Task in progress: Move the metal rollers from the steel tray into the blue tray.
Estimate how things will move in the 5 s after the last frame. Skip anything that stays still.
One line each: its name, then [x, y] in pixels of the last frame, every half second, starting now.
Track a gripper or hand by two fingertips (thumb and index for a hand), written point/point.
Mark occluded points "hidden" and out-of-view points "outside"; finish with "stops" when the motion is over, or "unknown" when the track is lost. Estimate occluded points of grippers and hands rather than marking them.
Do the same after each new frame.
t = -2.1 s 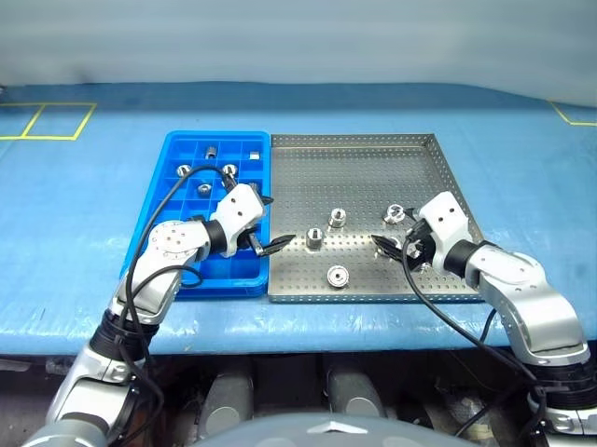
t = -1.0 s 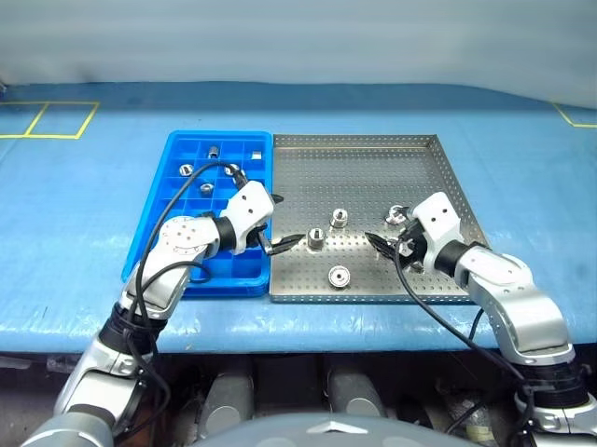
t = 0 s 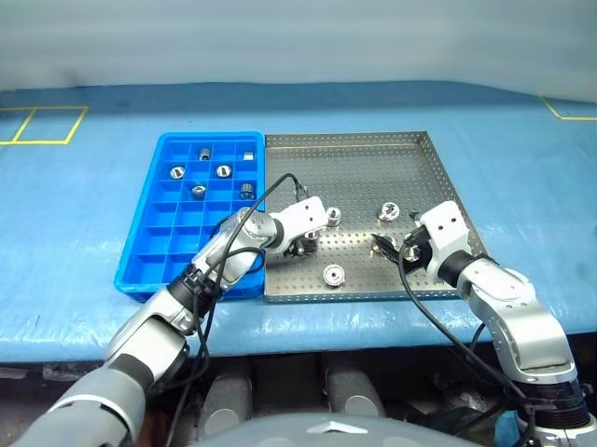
metal roller: [311, 238] [315, 227] [294, 215] [238, 212] [192, 209] [181, 211] [170, 216] stops
metal roller: [334, 276] [334, 276] [336, 276] [343, 278] [348, 279] [345, 278] [341, 277] [342, 274] [341, 264] [340, 250] [336, 243]
metal roller: [333, 217] [333, 217] [336, 218] [344, 219] [350, 221] [346, 220] [337, 217] stops
metal roller: [389, 211] [389, 211] [389, 211] hidden hidden [403, 218] [394, 214] stops
metal roller: [382, 244] [382, 244] [382, 244] hidden hidden [396, 252] [388, 246] stops
left gripper: [317, 248]/[309, 226] [324, 233]/[313, 217] [305, 221]/[290, 207] [248, 216]/[232, 204] [225, 209]/[205, 197] [324, 219]/[299, 197] [345, 279]/[332, 248] [346, 280]/[335, 258] [345, 269]/[331, 251] [343, 257]/[324, 235] [346, 252]/[325, 229]
right gripper: [371, 234]/[409, 214] [355, 240]/[390, 218] [340, 242]/[371, 219] [328, 239]/[358, 214] [325, 237]/[353, 211] [357, 246]/[388, 220] [376, 257]/[408, 231] [369, 253]/[402, 226] [363, 250]/[395, 225] [358, 251]/[389, 226] [359, 253]/[391, 230]
white-gloved right hand: outside outside [576, 303]/[571, 290] [586, 311]/[580, 297] [593, 316]/[588, 302] [588, 309]/[584, 296] [577, 293]/[572, 283] [579, 289]/[574, 278] [582, 289]/[578, 277] [584, 291]/[581, 279] [581, 286]/[577, 275]

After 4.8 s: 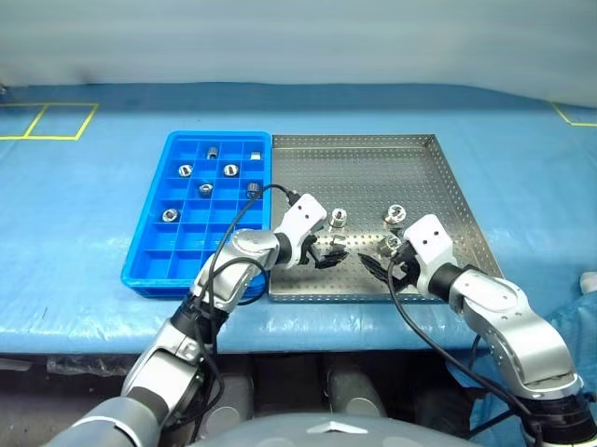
metal roller: [170, 215] [163, 219] [159, 222] [160, 221] [160, 221] [160, 221] [161, 220] stops
metal roller: [339, 243] [332, 243] [326, 241] [329, 242] [332, 240] [329, 232] [340, 225] stops
metal roller: [396, 214] [388, 212] [383, 210] [385, 211] [384, 210] [383, 209] [384, 209] [386, 209] hidden hidden hidden
left gripper: [348, 253]/[325, 228] [343, 249]/[325, 230] [337, 243]/[324, 230] [342, 241]/[324, 228] [341, 250]/[324, 229] [334, 241]/[322, 225] [330, 237]/[318, 224] [331, 226]/[313, 211] [320, 221]/[301, 208] [322, 219]/[304, 206] [339, 220]/[323, 203]
right gripper: [358, 253]/[390, 230] [360, 253]/[392, 230] [362, 252]/[395, 230] [359, 254]/[391, 232] [357, 256]/[389, 233] [358, 256]/[390, 233] [354, 258]/[383, 236] [348, 243]/[377, 222] [335, 230]/[360, 217] [330, 227]/[352, 216] [330, 232]/[349, 218]
white-gloved right hand: [584, 289]/[581, 278] [576, 281]/[572, 271] [571, 277]/[567, 266] [573, 280]/[569, 268] [573, 280]/[568, 268] [574, 280]/[569, 268] [575, 281]/[570, 269] [545, 261]/[518, 245] [563, 238]/[546, 226] [569, 229]/[556, 218] [568, 229]/[555, 218]

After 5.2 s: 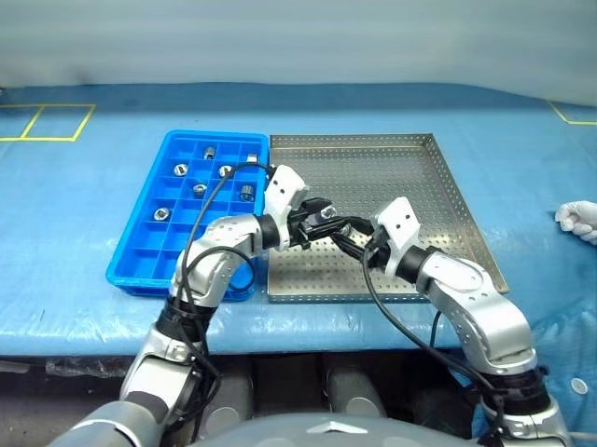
metal roller: [162, 215] [162, 215] [162, 215] [162, 215] [162, 215] [162, 215] [162, 215] [163, 214] [164, 213] [173, 209] [183, 205]
metal roller: [342, 230] [342, 236] [342, 234] [334, 235] [334, 232] [336, 231] [336, 231] [389, 210] [345, 226] [342, 223] [337, 219]
metal roller: [325, 215] [323, 224] [319, 220] [312, 222] [312, 221] [312, 220] [312, 220] [285, 211] [238, 210] [192, 233] [156, 249]
left gripper: [346, 221]/[331, 202] [339, 235]/[326, 213] [334, 229]/[319, 207] [328, 226]/[315, 210] [327, 223]/[314, 210] [328, 223]/[315, 210] [327, 223]/[314, 210] [300, 211]/[285, 203] [250, 211]/[232, 199] [203, 234]/[184, 224] [171, 242]/[148, 236]
right gripper: [330, 234]/[348, 219] [331, 243]/[346, 224] [328, 237]/[344, 221] [332, 230]/[343, 216] [331, 233]/[343, 219] [321, 243]/[342, 219] [324, 236]/[343, 221] [379, 218]/[398, 200] [332, 234]/[353, 217] [330, 230]/[350, 214] [326, 226]/[345, 210]
white-gloved right hand: [568, 229]/[555, 218] [568, 229]/[555, 218] [569, 230]/[556, 219] [569, 230]/[557, 219] [569, 231]/[557, 219] [570, 232]/[557, 220] [570, 232]/[557, 220] [571, 233]/[558, 221] [571, 234]/[559, 222] [580, 244]/[570, 231] [590, 253]/[583, 240]

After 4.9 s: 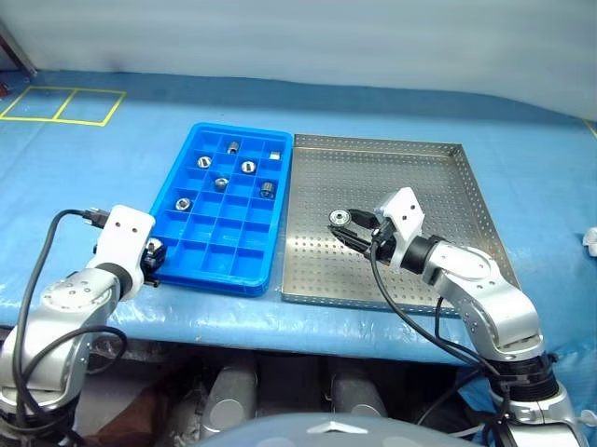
metal roller: [184, 205] [181, 206] [190, 203] [203, 199] [213, 196] [208, 197] [183, 205] [182, 206] [184, 206] [188, 207] hidden
metal roller: [340, 220] [326, 217] [265, 202] [238, 208] [223, 210] [225, 222] hidden hidden hidden hidden [203, 234]
metal roller: [154, 249] [162, 250] [172, 248] [183, 242] [190, 237] [185, 240] [161, 252] [161, 252] [164, 253] [171, 253] hidden
metal roller: hidden [409, 219] [420, 223] [433, 231] [442, 236] [443, 237] hidden hidden [340, 216] stops
metal roller: hidden hidden hidden hidden [432, 270] [428, 267] [401, 256] stops
left gripper: [165, 249]/[145, 240] [192, 216]/[157, 219] [161, 233]/[119, 233] [167, 244]/[125, 242] [181, 245]/[141, 239] [221, 224]/[186, 213] [237, 246]/[209, 227] [252, 259]/[225, 237] [261, 259]/[234, 239] [268, 258]/[241, 240] [252, 218]/[221, 201]
right gripper: [328, 226]/[348, 210] [314, 223]/[333, 206] [256, 210]/[271, 193] [230, 216]/[246, 197] [222, 208]/[240, 189] [259, 174]/[282, 151] [294, 158]/[322, 139] [295, 155]/[324, 137] [296, 156]/[326, 138] [296, 161]/[325, 142] [298, 176]/[327, 157]
white-gloved right hand: [591, 253]/[584, 241] [587, 250]/[578, 237] [595, 255]/[591, 247] outside outside outside [415, 194]/[401, 186] [388, 214]/[374, 201] [415, 229]/[399, 213] [562, 253]/[544, 227] [561, 251]/[540, 225]

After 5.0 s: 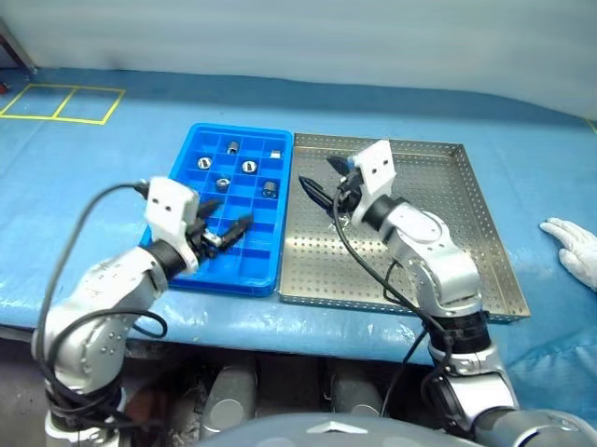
metal roller: hidden [183, 210] [170, 216] [165, 218] [166, 217] [166, 217] [166, 217] [165, 218] [166, 217] [171, 214] [193, 206]
metal roller: [203, 234] hidden [184, 244] [184, 244] [184, 244] [185, 244] [185, 244] hidden hidden hidden [215, 231]
metal roller: hidden [167, 255] [156, 263] [151, 266] [152, 266] [153, 266] [152, 266] [151, 266] hidden hidden hidden
metal roller: [340, 217] [336, 216] [324, 214] [325, 215] [331, 216] [332, 216] [329, 216] [328, 211] [326, 201] [302, 189] [261, 198]
metal roller: [403, 257] hidden [385, 245] [385, 245] [386, 245] [386, 245] [386, 245] [385, 245] hidden hidden [417, 262]
left gripper: [252, 218]/[221, 201] [329, 215]/[306, 189] [333, 218]/[315, 199] [337, 225]/[325, 206] [337, 221]/[327, 206] [338, 216]/[326, 202] [326, 206]/[313, 195] [297, 206]/[282, 195] [267, 219]/[251, 209] [238, 235]/[222, 225] [226, 235]/[206, 227]
right gripper: [298, 176]/[327, 157] [336, 239]/[359, 212] [344, 240]/[370, 215] [345, 234]/[374, 210] [346, 233]/[374, 210] [345, 238]/[372, 216] [345, 226]/[373, 210] [340, 205]/[368, 195] [324, 200]/[349, 190] [288, 194]/[312, 183] [250, 205]/[272, 190]
white-gloved right hand: [561, 251]/[540, 225] [550, 245]/[531, 219] [534, 232]/[514, 207] [528, 227]/[508, 202] [525, 228]/[506, 201] [522, 229]/[504, 200] [521, 228]/[502, 199] [520, 228]/[503, 199] [522, 229]/[504, 200] [527, 234]/[510, 205] [552, 240]/[536, 222]

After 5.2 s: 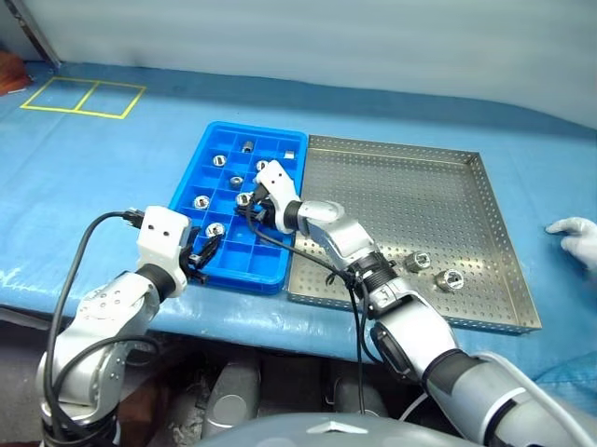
metal roller: [201, 203] [194, 206] [175, 213] [165, 217] [166, 216] [167, 216] hidden [189, 207] [191, 206] [178, 211] [165, 217]
metal roller: [215, 231] [209, 233] [192, 240] [184, 244] [185, 243] [188, 242] [197, 238] [205, 234] [206, 234] [194, 239] [183, 244]
metal roller: [244, 201] [249, 205] hidden [255, 220] [324, 233] [332, 238] hidden hidden hidden hidden hidden
metal roller: [417, 262] [419, 263] hidden [385, 247] [381, 244] [343, 227] [283, 208] [252, 206] [248, 198] [234, 205] [220, 211]
left gripper: [221, 236]/[200, 227] [258, 228]/[239, 219] [315, 230]/[300, 216] [338, 247]/[327, 230] [322, 244]/[310, 228] [272, 223]/[256, 211] [217, 212]/[196, 205] [209, 234]/[188, 225] [220, 238]/[199, 229] [263, 238]/[242, 226] [305, 238]/[285, 224]
right gripper: [235, 210]/[256, 194] [279, 211]/[302, 197] [347, 228]/[372, 220] [363, 242]/[388, 231] [363, 242]/[387, 232] [324, 229]/[350, 217] [264, 212]/[288, 196] [236, 214]/[258, 196] [234, 206]/[254, 187] [277, 214]/[302, 197] [321, 222]/[350, 206]
white-gloved right hand: [562, 242]/[547, 229] [387, 166]/[375, 159] [230, 186]/[220, 182] [257, 220]/[246, 213] [367, 202]/[353, 196] [496, 206]/[483, 199] [588, 265]/[580, 250] outside outside outside outside

